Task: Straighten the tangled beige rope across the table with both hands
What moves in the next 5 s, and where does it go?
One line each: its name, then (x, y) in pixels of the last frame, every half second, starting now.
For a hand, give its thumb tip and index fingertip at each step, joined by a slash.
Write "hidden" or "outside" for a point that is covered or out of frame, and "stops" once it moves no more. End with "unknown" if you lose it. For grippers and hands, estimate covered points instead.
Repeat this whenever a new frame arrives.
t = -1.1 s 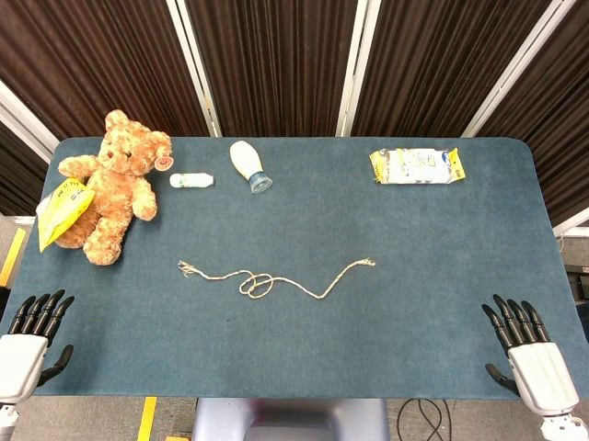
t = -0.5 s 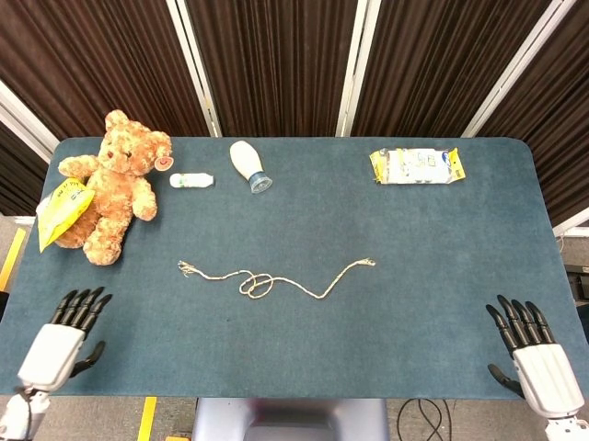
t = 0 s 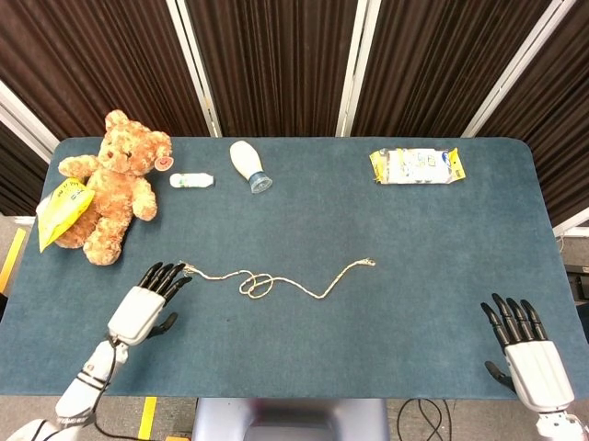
beige rope: (273, 279) (273, 279) (273, 279) (273, 279) (273, 280) (269, 282) (262, 286) (259, 286) stops
left robot hand: (175, 314)/(190, 278) (198, 290)/(209, 271) (193, 275)/(198, 263) (190, 270)/(193, 263) (187, 272)/(189, 265) (176, 279)/(179, 273) (160, 285)/(163, 278) (157, 283)/(159, 277) (155, 281)/(158, 274) (152, 278)/(155, 272) (152, 277)/(154, 271)
right robot hand: (487, 363)/(482, 304) (487, 360)/(483, 301) (488, 359)/(483, 300) (489, 360)/(484, 301) (484, 357)/(478, 299) (450, 336)/(439, 284) (385, 289)/(375, 264) (371, 263)/(367, 251) (367, 260)/(364, 249) (362, 260)/(359, 250) (363, 263)/(360, 253)

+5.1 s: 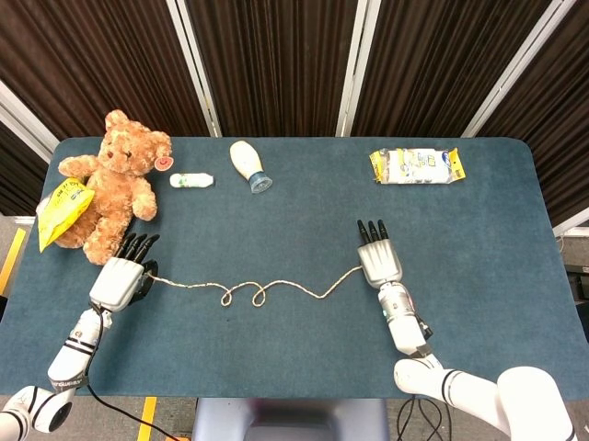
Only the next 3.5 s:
beige rope: (257, 286) (263, 281) (283, 272) (307, 269) (316, 275) (300, 281) (290, 284) (289, 284)
left robot hand: (152, 277)/(154, 271) (143, 275)/(145, 269) (130, 276)/(132, 271) (128, 282)/(130, 277) (137, 287)/(139, 281) (139, 291)/(146, 275) (128, 293)/(138, 261) (98, 296)/(100, 252)
right robot hand: (364, 264)/(361, 254) (386, 257)/(383, 246) (441, 247)/(438, 236) (489, 255)/(488, 243) (495, 264)/(493, 253) (491, 269)/(488, 245) (491, 270)/(487, 235) (490, 275)/(486, 230)

